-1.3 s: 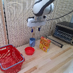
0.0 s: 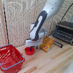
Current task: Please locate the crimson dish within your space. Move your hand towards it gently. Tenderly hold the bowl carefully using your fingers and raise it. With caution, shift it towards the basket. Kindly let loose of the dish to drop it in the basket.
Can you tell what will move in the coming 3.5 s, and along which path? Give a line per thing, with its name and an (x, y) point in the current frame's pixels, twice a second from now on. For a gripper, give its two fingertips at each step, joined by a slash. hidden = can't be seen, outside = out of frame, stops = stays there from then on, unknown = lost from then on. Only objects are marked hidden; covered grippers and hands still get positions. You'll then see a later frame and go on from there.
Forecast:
red bowl: (30, 51) (30, 51) (30, 50) (30, 45) (29, 39) (22, 34) (14, 36) (8, 44)
yellow and orange food box: (47, 44) (48, 45) (49, 46) stops
gripper: (38, 49)/(32, 50) (37, 51)/(32, 52) (35, 52)/(34, 52) (35, 47)/(35, 47) (34, 38)/(34, 38) (28, 32)/(28, 32) (20, 34)/(20, 34) (14, 41)/(13, 41)

